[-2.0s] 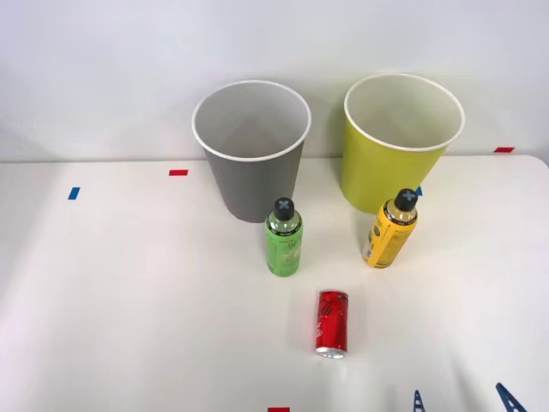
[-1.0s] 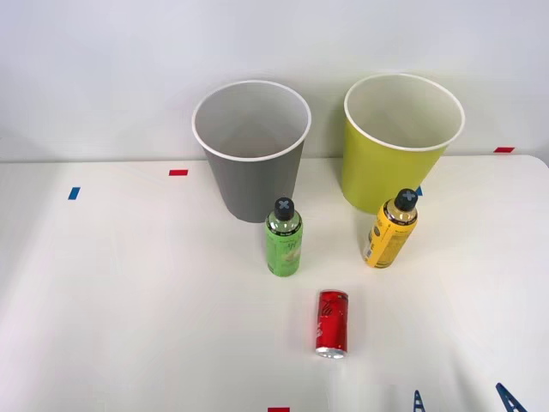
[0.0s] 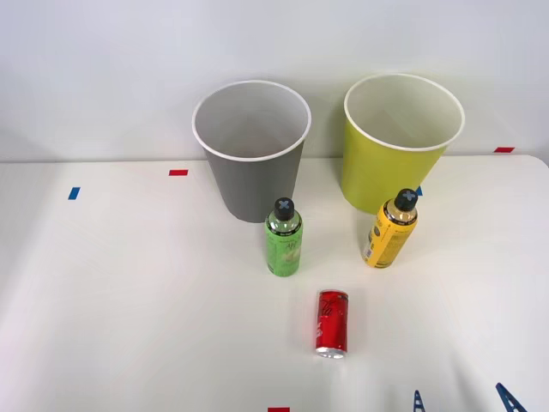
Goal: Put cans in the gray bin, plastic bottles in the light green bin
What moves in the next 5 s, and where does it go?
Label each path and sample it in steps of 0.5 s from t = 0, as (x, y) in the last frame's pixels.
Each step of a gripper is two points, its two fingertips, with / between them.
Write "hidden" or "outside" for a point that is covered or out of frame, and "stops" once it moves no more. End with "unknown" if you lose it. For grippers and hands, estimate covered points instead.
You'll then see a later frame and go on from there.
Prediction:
robot's right gripper: (421, 395)/(497, 389) (421, 395)/(497, 389) (417, 401)/(491, 395) (399, 371)/(471, 360) (378, 320)/(444, 301) (377, 272)/(440, 261) (374, 252)/(433, 244) (368, 221)/(424, 215) (366, 211)/(421, 206) (379, 210)/(406, 208) (389, 211)/(399, 210)

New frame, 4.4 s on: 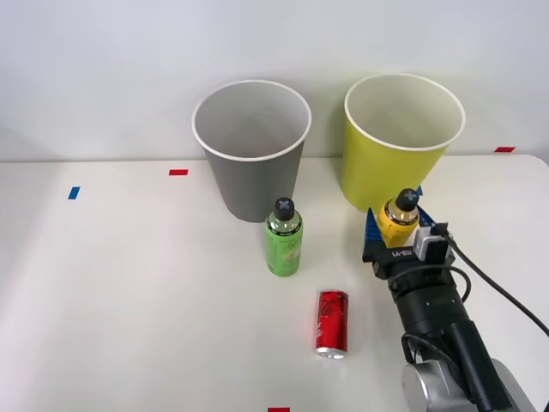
yellow plastic bottle with black cap: (392, 230) (397, 228) (401, 227) (406, 214) (412, 152) (418, 91) (422, 47) (418, 49) (412, 61) (397, 131) (388, 173)
robot's right gripper: (375, 211)/(410, 207) (388, 211)/(399, 210) (399, 219)/(410, 218) (391, 187)/(403, 187) (390, 101)/(402, 102) (418, 25)/(429, 28) (417, 15)/(428, 18) (415, 20)/(426, 21) (398, 18)/(443, 23) (393, 11)/(453, 21) (445, 44)/(509, 59)

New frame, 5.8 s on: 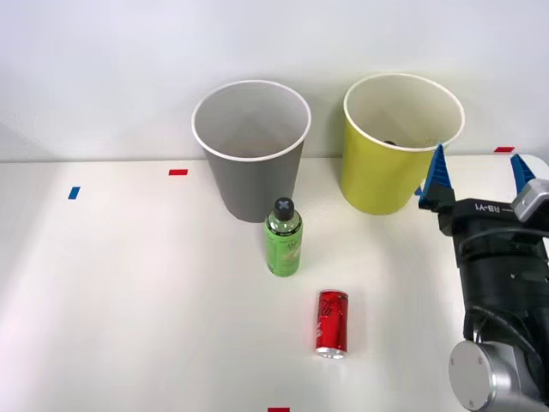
yellow plastic bottle with black cap: (382, 172) (382, 171) (393, 170) (398, 161) stops
robot's right gripper: (443, 152)/(513, 161) (435, 215)/(503, 220) (439, 261)/(506, 268) (442, 315)/(507, 327) (430, 347)/(498, 352) (423, 361)/(491, 368) (418, 366)/(487, 368) stops

